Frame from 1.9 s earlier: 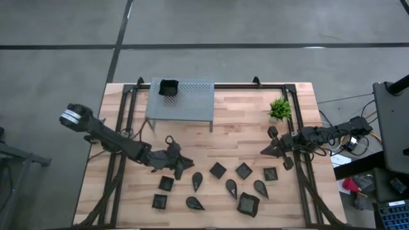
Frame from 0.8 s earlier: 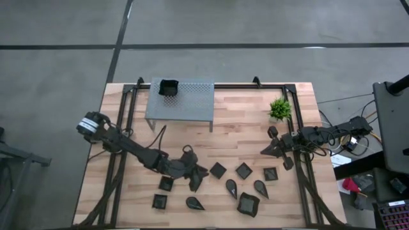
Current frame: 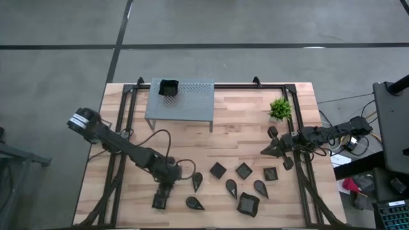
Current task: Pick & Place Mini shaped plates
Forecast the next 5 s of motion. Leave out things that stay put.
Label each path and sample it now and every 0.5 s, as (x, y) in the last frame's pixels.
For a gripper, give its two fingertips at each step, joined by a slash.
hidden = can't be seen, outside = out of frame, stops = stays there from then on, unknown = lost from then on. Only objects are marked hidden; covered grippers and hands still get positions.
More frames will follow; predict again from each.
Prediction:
black square mini plate: (166, 183) (166, 183) (166, 186) (166, 189) (166, 189) (166, 189) (167, 189) (173, 165) (181, 137) (175, 113) (177, 104)
robot's left gripper: (174, 184)/(174, 188) (170, 173)/(170, 176) (169, 175)/(168, 179) (168, 179)/(167, 183) (168, 180)/(167, 184) (169, 182)/(169, 186) (168, 184)/(168, 184) (172, 178)/(172, 178) (180, 134)/(180, 134) (170, 108)/(170, 108) (173, 100)/(173, 100)

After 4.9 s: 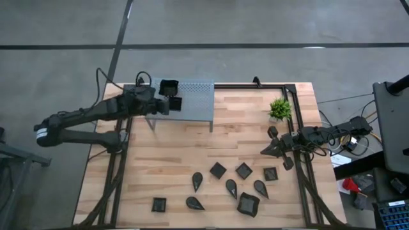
black square mini plate: (174, 103) (189, 108) (198, 108) stops
robot's left gripper: (169, 102)/(170, 102) (186, 103)/(186, 103) (193, 105)/(193, 105) (193, 105)/(194, 105) (192, 104)/(194, 104) (190, 117)/(191, 118) (184, 160)/(183, 162) (176, 186)/(175, 189) (163, 198)/(163, 200) stops

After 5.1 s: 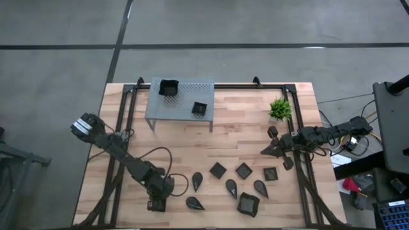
black square mini plate: (159, 205) (159, 205) (160, 204) (163, 201) (174, 186) (186, 149) (194, 117) (199, 108) stops
robot's left gripper: (162, 197)/(161, 200) (161, 198)/(161, 201) (161, 199)/(161, 199) (163, 197)/(163, 197) (172, 183)/(172, 183) (181, 143)/(181, 143) (188, 112)/(188, 112) (192, 105)/(192, 105) stops

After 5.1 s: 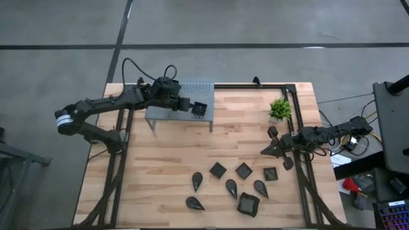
black teardrop mini plate: (197, 181) (197, 181) (197, 181) (197, 181) (197, 181) (198, 181) (198, 181) (199, 181) (199, 181) (196, 175) (193, 166)
robot's left gripper: (191, 104)/(192, 104) (195, 111)/(196, 112) (198, 140)/(199, 142) (191, 159)/(192, 160) (193, 169)/(194, 170) (193, 175)/(194, 177) (192, 179)/(193, 181) (194, 180)/(195, 181) (195, 180)/(197, 181) (197, 179)/(197, 179) (199, 177)/(199, 177)

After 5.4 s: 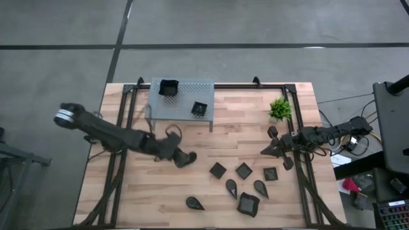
black teardrop mini plate: (190, 159) (183, 136) (177, 113) (179, 105) stops
robot's left gripper: (188, 154)/(188, 154) (177, 117)/(177, 117) (171, 105)/(171, 105) (176, 102)/(176, 102) (177, 100)/(177, 100) (175, 99)/(177, 100) (176, 100)/(178, 100) (187, 137)/(189, 139) (202, 175)/(202, 176) (206, 193)/(206, 193) (207, 207)/(207, 207)

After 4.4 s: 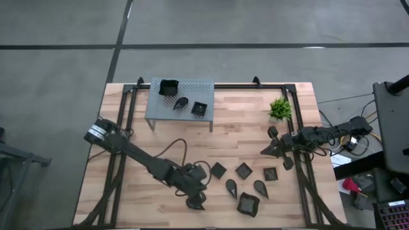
robot's left gripper: (206, 189)/(206, 189) (209, 207)/(209, 207) (205, 211)/(205, 211) (200, 214)/(200, 214) (192, 215)/(192, 215) (186, 206)/(186, 206) (187, 197)/(187, 197) (204, 195)/(204, 195) (205, 199)/(205, 199) (202, 207)/(202, 207) (192, 204)/(192, 204)

